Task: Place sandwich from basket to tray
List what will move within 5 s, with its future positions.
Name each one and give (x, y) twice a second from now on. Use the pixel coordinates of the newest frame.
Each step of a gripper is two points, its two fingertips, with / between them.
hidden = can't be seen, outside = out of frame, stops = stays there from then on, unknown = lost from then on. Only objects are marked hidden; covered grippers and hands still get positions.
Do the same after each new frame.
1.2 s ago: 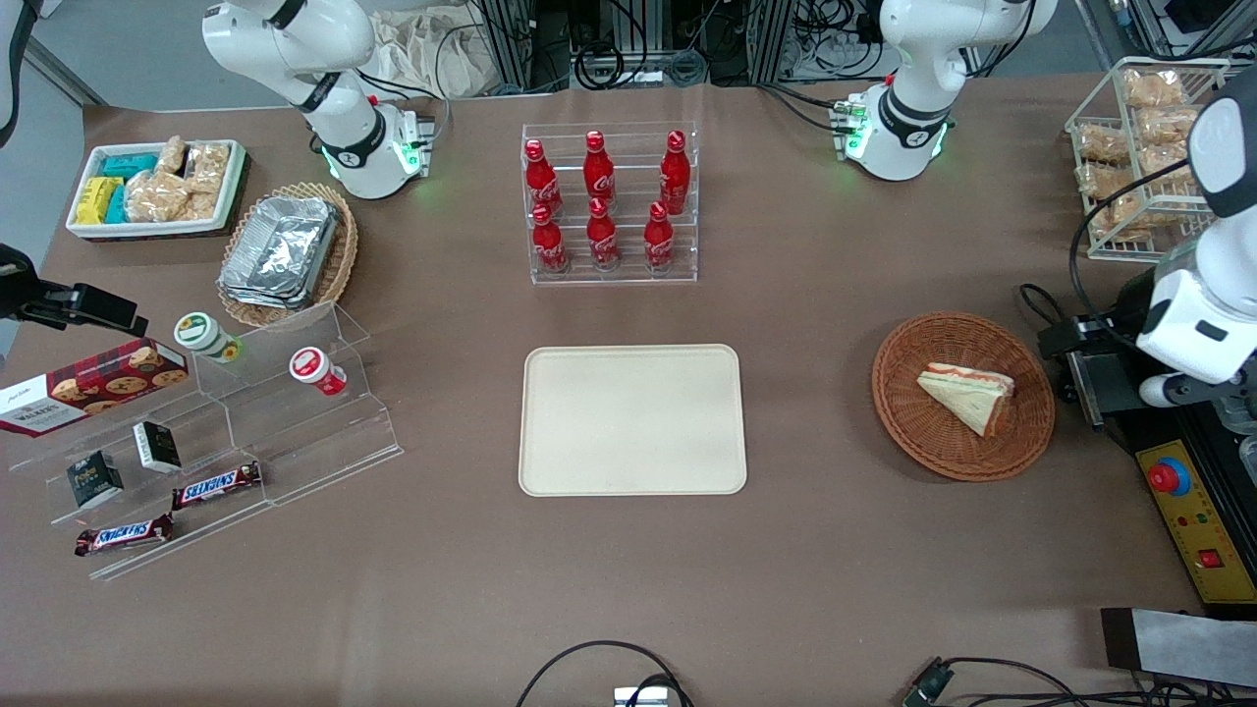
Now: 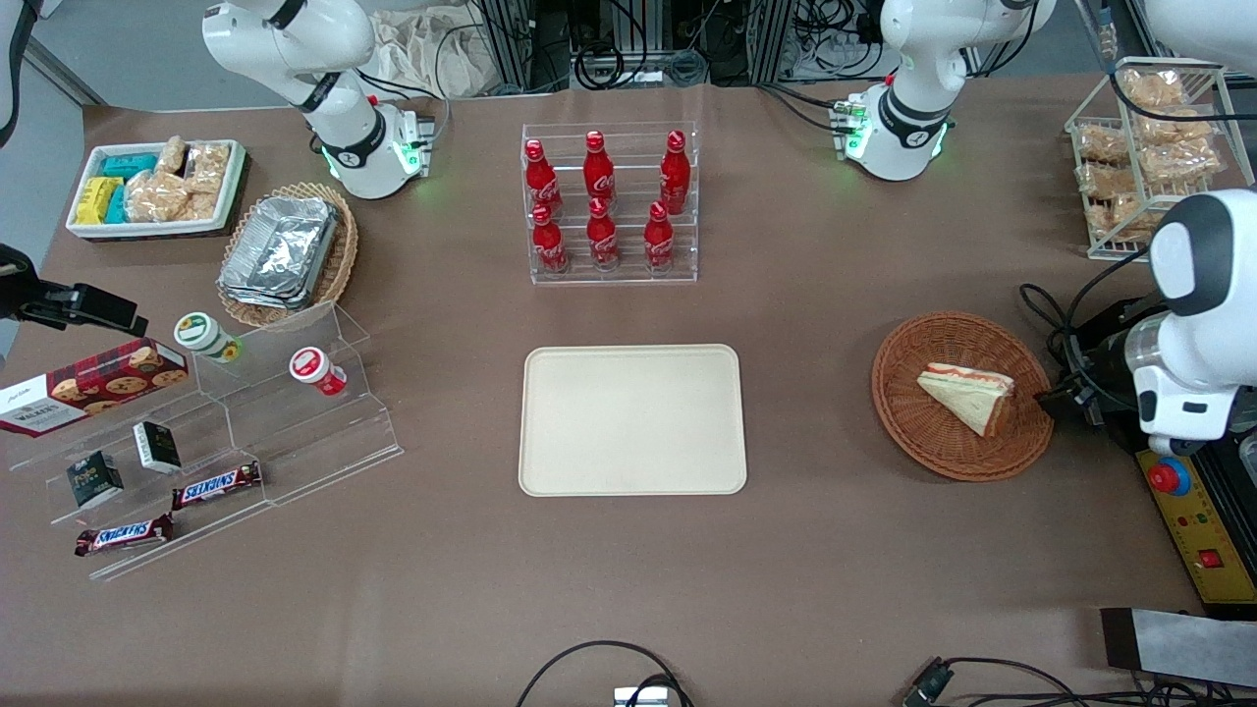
wrapped triangular sandwich: (966, 397) (966, 397) (966, 397) (970, 396) (981, 396) (987, 395) (868, 413) hidden hidden hidden (707, 422)
gripper: (1041, 397)/(1088, 357) (1008, 417)/(1048, 381) (983, 419)/(1020, 385) (969, 408)/(1005, 374) (971, 396)/(989, 380) (1001, 399)/(1014, 390) (893, 413)/(907, 410) (760, 443)/(772, 440) (692, 415)/(703, 414) (693, 419)/(709, 419) (703, 399)/(759, 397)

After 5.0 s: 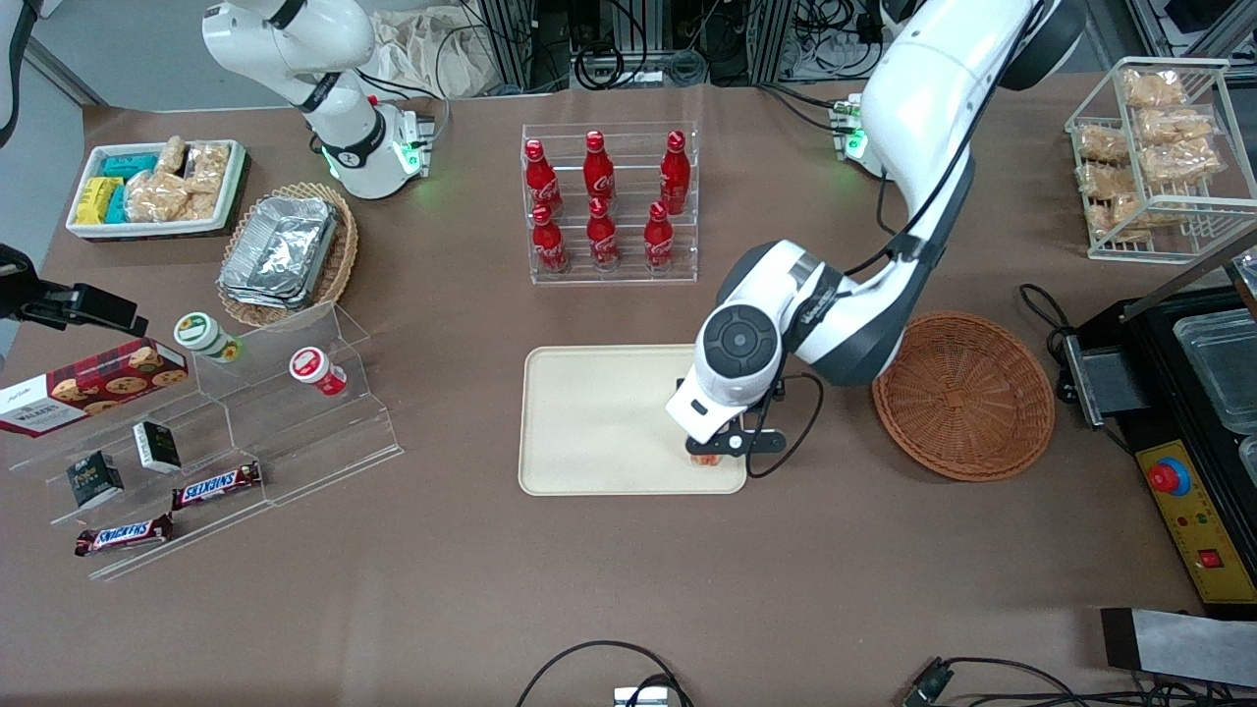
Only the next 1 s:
gripper: (702, 402)/(756, 399) (773, 378)/(838, 370) (870, 336)/(939, 328)

